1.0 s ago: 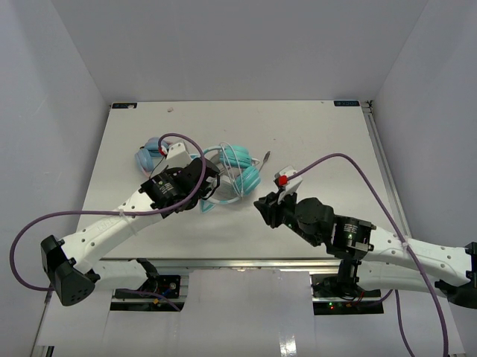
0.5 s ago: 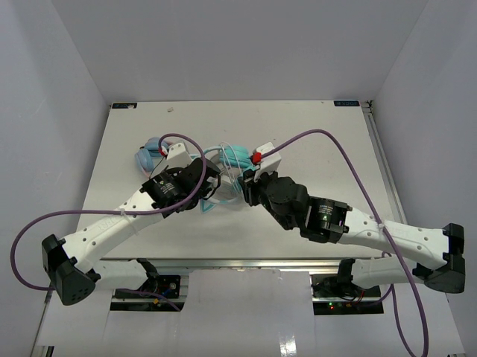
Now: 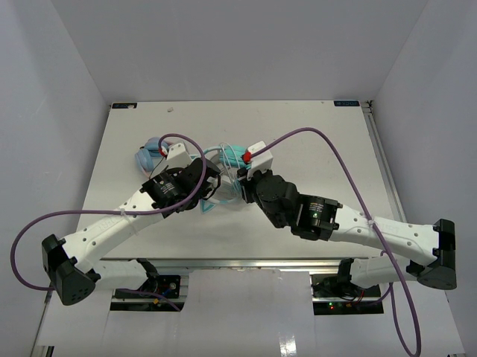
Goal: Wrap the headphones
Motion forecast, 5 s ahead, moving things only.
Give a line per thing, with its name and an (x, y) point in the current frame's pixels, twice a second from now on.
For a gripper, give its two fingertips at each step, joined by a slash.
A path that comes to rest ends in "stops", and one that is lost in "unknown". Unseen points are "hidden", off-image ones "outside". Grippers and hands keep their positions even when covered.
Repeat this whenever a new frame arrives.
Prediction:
teal cat-ear headphones: (230, 174) (230, 174) (230, 175) (231, 178) (232, 179) (234, 178) (235, 175) (245, 173) (274, 174) (291, 183) (306, 192)
robot's left gripper: (197, 186)/(201, 183) (198, 186)/(202, 184) (198, 187)/(202, 185) (197, 190)/(201, 188) (198, 191)/(202, 189) (201, 188)/(205, 186) (203, 186)/(207, 184) (211, 181)/(215, 180) (250, 174)/(254, 174) (277, 186)/(281, 186) (279, 187)/(283, 187)
robot's right gripper: (238, 175)/(245, 172) (239, 173)/(245, 170) (239, 173)/(239, 173) (234, 182)/(235, 182) (237, 185)/(238, 184) (237, 184)/(239, 183) (239, 184)/(243, 181) (259, 181)/(264, 178) (322, 179)/(328, 179) (324, 181)/(330, 181) (322, 183)/(329, 183)

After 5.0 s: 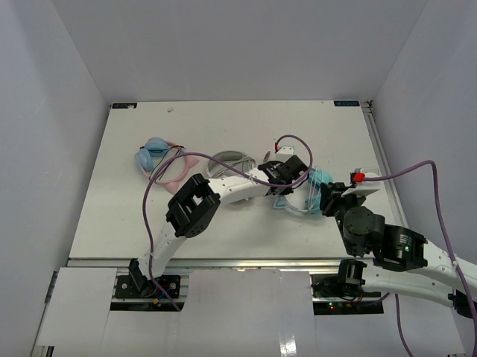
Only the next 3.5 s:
robot's left gripper: (279, 187)/(283, 187) (278, 187)/(282, 187) (279, 186)/(284, 186) (276, 184)/(290, 184) (270, 185)/(290, 185) (239, 147)/(266, 145) (197, 187)/(223, 189) (204, 196)/(227, 201)
robot's right gripper: (322, 183)/(329, 183) (323, 183)/(331, 184) (324, 183)/(331, 184) (324, 183)/(332, 184) (321, 183)/(329, 184) (299, 182)/(311, 180) (264, 207)/(289, 196) (278, 196)/(302, 191)

